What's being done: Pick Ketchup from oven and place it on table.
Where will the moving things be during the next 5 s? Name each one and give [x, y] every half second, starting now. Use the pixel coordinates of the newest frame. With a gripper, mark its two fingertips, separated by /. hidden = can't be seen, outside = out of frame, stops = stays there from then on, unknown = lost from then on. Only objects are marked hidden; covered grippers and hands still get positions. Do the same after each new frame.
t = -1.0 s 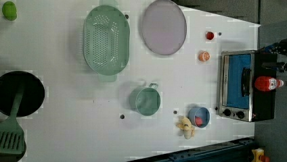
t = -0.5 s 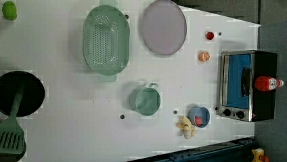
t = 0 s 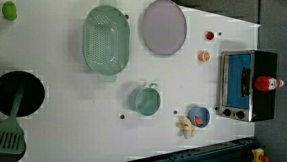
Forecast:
red ketchup bottle: [268, 83] [268, 83] [268, 83] [267, 85] [269, 88] [276, 86] hidden [284, 60] [254, 67] [223, 74] [194, 81]
black robot gripper: outside [281, 83]/[286, 98] [278, 80]/[281, 95] outside [267, 80]/[268, 97] [275, 78]/[276, 95] outside [280, 48]/[286, 69] [248, 60]/[257, 77] [215, 71]/[226, 85] [186, 81]/[198, 92]

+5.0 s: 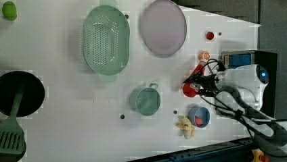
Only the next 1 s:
black robot gripper: [184, 82]/[197, 93] [206, 73]/[216, 87] [228, 64]/[236, 82]

